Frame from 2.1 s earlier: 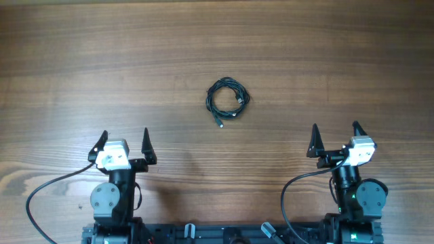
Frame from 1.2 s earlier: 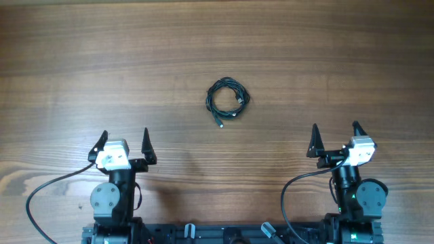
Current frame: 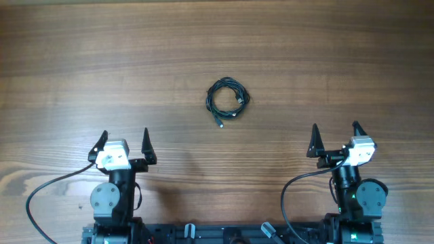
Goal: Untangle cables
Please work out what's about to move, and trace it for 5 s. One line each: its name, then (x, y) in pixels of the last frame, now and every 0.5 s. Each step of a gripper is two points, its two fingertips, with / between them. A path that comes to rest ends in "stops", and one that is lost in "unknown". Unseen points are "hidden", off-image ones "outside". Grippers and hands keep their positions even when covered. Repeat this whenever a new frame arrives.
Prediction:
robot's left gripper: (107, 132)/(145, 129) (107, 132)/(145, 129) (107, 131)/(144, 128) (108, 133)/(145, 129) (96, 117)/(135, 112) (99, 79)/(139, 75) (94, 44)/(136, 38) (96, 24)/(139, 23) (99, 27)/(142, 27) (101, 29)/(144, 29) (103, 32)/(145, 33)
robot's right gripper: (315, 125)/(353, 122) (315, 125)/(353, 122) (315, 125)/(353, 122) (315, 125)/(353, 122) (315, 125)/(353, 122) (315, 125)/(353, 122) (315, 125)/(353, 122) (309, 126)/(346, 119) (310, 128)/(343, 124) (329, 122)/(368, 121) (336, 73)/(381, 71)

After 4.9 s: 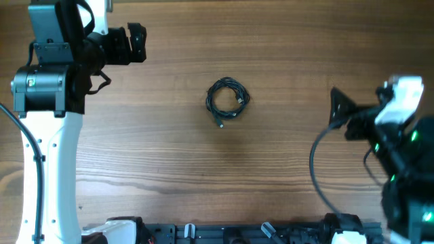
robot's left gripper: (103, 31)/(145, 32) (117, 30)/(131, 31) (103, 12)/(146, 15) (111, 8)/(151, 11) (148, 26)/(180, 30) (174, 34)/(204, 42) (176, 43)/(205, 48) (168, 28)/(200, 34) (168, 8)/(200, 14) (161, 32)/(196, 40) (156, 34)/(192, 43)
robot's right gripper: (334, 87)/(377, 85) (336, 32)/(381, 25) (342, 19)/(380, 7) (325, 11)/outside outside (340, 14)/(378, 23) (331, 34)/(366, 46) outside/(371, 5) outside outside (345, 10)/(393, 13)

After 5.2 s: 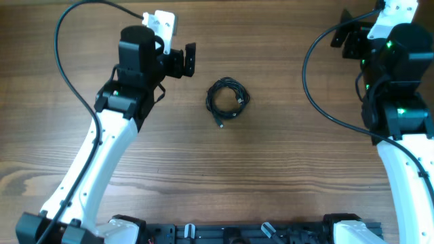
robot's left gripper: (157, 37)/(194, 45) (155, 51)/(191, 60) (157, 56)/(192, 58) (172, 67)/(203, 70) (180, 63)/(209, 69) (184, 74)/(211, 81) (188, 83)/(211, 90) (190, 80)/(212, 87) (199, 87)/(220, 95) (201, 92)/(219, 101) (201, 94)/(219, 103)
robot's right gripper: (344, 12)/(391, 16) (341, 21)/(387, 26) (330, 36)/(371, 43) (300, 52)/(336, 54) (287, 62)/(319, 62) (276, 66)/(307, 65) (268, 68)/(298, 65) (268, 67)/(297, 64) stops

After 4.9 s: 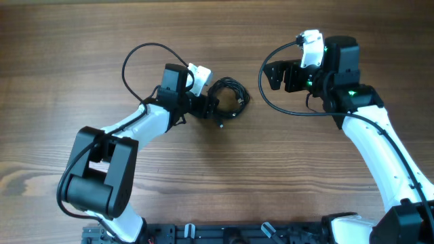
tangled black cable bundle: (227, 99) (227, 99) (231, 99) (232, 99) (229, 93) (223, 81) (222, 76) (218, 72) (216, 74) (215, 76) (214, 79)
robot's left gripper: (200, 93)/(219, 102) (207, 94)/(223, 104) (213, 96)/(222, 102) (213, 97)/(218, 99) (217, 92)/(217, 92) (216, 69)/(216, 69) (215, 62)/(215, 62) (211, 57)/(211, 57) stops
robot's right gripper: (265, 68)/(294, 64) (265, 68)/(294, 64) (265, 68)/(294, 64) (265, 68)/(294, 64) (266, 69)/(294, 66) (266, 73)/(295, 70) (242, 82)/(267, 76) (223, 85)/(244, 79) (220, 78)/(241, 73) (207, 79)/(227, 72) (214, 77)/(215, 77)

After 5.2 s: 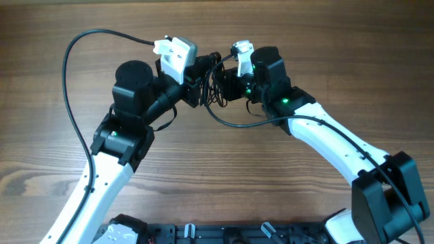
tangled black cable bundle: (214, 80) (217, 75) (228, 68) (240, 63) (236, 64) (235, 65) (234, 66) (232, 67) (217, 79) (193, 98) (195, 94)
robot's left gripper: (209, 58)/(209, 58) (204, 57)/(204, 57) (167, 48)/(167, 48) (153, 47)/(156, 48) (180, 55)/(193, 65) (205, 61)/(217, 75) (207, 62)/(217, 74) (209, 61)/(216, 70) (209, 61)/(209, 61) (202, 56)/(202, 56) (200, 42)/(200, 42)
robot's right gripper: (215, 76)/(216, 76) (219, 73)/(221, 73) (240, 66)/(241, 66) (250, 63)/(252, 63) (243, 60)/(244, 60) (237, 62)/(239, 62) (237, 62)/(238, 62) (235, 64)/(236, 64) (233, 65)/(237, 64) (224, 71)/(241, 69) (228, 81)/(247, 82)

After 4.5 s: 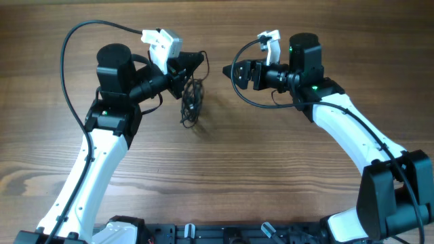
tangled black cable bundle: (193, 98) (195, 94) (198, 89) (196, 87) (194, 92) (196, 95) stops
robot's left gripper: (202, 56)/(202, 56) (200, 42)/(200, 42) (190, 12)/(190, 12) outside stops
robot's right gripper: (224, 71)/(241, 69) (228, 81)/(247, 82) (216, 96)/(237, 91) (206, 97)/(230, 93) (202, 92)/(223, 90) (202, 93)/(217, 92) (196, 89)/(213, 87) (205, 87)/(224, 87) (198, 85)/(210, 85) (200, 86)/(205, 86) (204, 90)/(205, 90)

